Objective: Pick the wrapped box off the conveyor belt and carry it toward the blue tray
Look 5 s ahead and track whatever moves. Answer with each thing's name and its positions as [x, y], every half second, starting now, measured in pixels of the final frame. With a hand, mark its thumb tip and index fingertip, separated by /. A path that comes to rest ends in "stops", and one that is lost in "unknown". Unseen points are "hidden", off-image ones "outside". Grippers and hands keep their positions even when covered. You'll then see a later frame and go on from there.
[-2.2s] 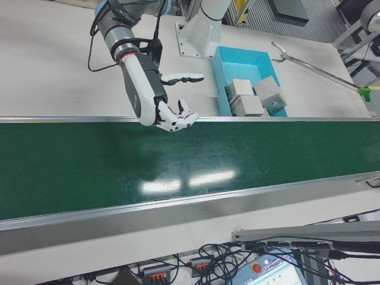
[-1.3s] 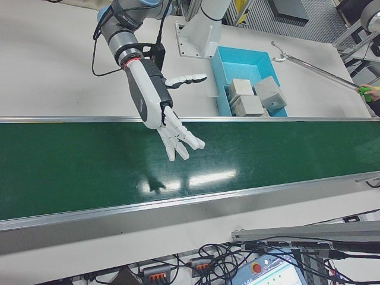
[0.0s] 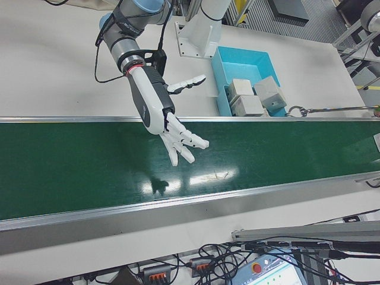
plastic-wrapped white box: [378, 142] [377, 142] [375, 142] [373, 141] [370, 140] [367, 140] [363, 139] [359, 139] [355, 139] [350, 139] [346, 139]
blue plastic tray: [245, 71] [245, 71] [245, 71] [245, 71] [245, 71] [245, 71] [249, 80] [253, 89] [255, 96] [256, 100] [256, 104]
blue plastic tray: [252, 105] [264, 106] [275, 108] [287, 109] [294, 88] [301, 67] stops
small white carton: [240, 92] [253, 94] [265, 97] [277, 99] [289, 78] [300, 57] stops
small white carton: [248, 108] [262, 109] [276, 111] [291, 112] [306, 93] [321, 73] stops
small wrapped white carton: [270, 94] [279, 93] [288, 91] [297, 90] [311, 75] [325, 60] stops
metal reacher tool with green handle: [335, 110] [341, 107] [346, 105] [351, 103] [348, 76] [344, 49] [337, 72] [330, 97] [330, 107] [336, 104] [340, 102]
white five-fingered robot hand: [205, 77]/[208, 145] [206, 78]/[209, 144] [207, 78]/[210, 144] [207, 79]/[210, 143] [207, 79]/[210, 143] [207, 78]/[210, 144] [206, 82]/[209, 147] [206, 86]/[208, 150] [208, 89]/[211, 153] [213, 92]/[216, 155] [217, 94]/[221, 157]
human hand: [378, 109]/[375, 112] outside outside outside outside [378, 79]/[376, 74] [377, 91]/[375, 86] [377, 103]/[374, 99] [377, 108]/[374, 105] [378, 107]/[376, 104] [376, 104]/[374, 100]

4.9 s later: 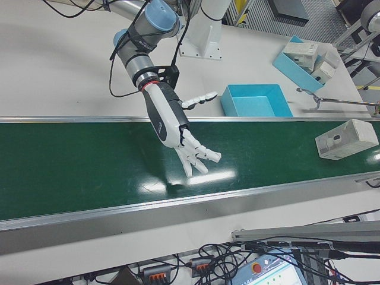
plastic-wrapped white box: [347, 139] [338, 139] [330, 140] [322, 140] [314, 140] [306, 141] [299, 141] [292, 141] [282, 142] [271, 142] [263, 141]
blue plastic tray: [302, 66] [302, 66] [310, 69] [322, 73] [335, 78] [347, 82] [345, 77] [331, 65] [325, 67] [319, 69] [319, 69]
small white carton: [300, 56] [300, 56] [311, 59] [324, 67] [336, 78] [349, 89] [354, 92] [353, 87] [351, 89] stops
small white carton: [321, 72] [321, 72] [331, 75] [339, 83] [343, 94] [347, 105] [348, 109] stops
small wrapped white carton: [326, 59] [326, 59] [335, 62] [347, 71] [358, 84] [369, 97] [372, 103] [368, 103] [365, 103] [363, 102] [366, 104]
metal reacher tool with green handle: [341, 101] [337, 113] stops
white five-fingered robot hand: [217, 94]/[221, 157] [218, 92]/[222, 155] [220, 92]/[225, 154] [223, 91]/[228, 154] [226, 90]/[232, 154] [228, 89]/[236, 154] [230, 95]/[238, 155] [232, 107]/[239, 156] [236, 109]/[241, 163] [241, 110]/[244, 170] [250, 114]/[255, 172]
human hand: [379, 106]/[377, 103] [358, 90]/[356, 85] [349, 78]/[346, 79] outside outside outside outside [350, 55]/[346, 47] outside outside outside

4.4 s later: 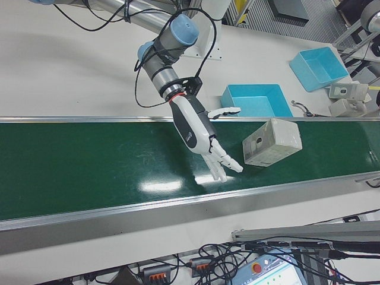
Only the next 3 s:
plastic-wrapped white box: [272, 142] [264, 141] [258, 139] [260, 128] [263, 118] [276, 97] [290, 78]
small white carton: [347, 109] [347, 109] [347, 109] [348, 110] [348, 110] [353, 109] [357, 107]
white five-fingered robot hand: [240, 110]/[242, 170] [249, 113]/[253, 171] [256, 114]/[262, 170] [256, 106]/[262, 154] [257, 99]/[262, 137] [270, 79]/[273, 115] [283, 60]/[286, 95]
human hand: outside outside [374, 109]/[367, 98] [374, 109]/[369, 106] [375, 109]/[371, 113] [374, 106]/[372, 106] [373, 104]/[372, 96]

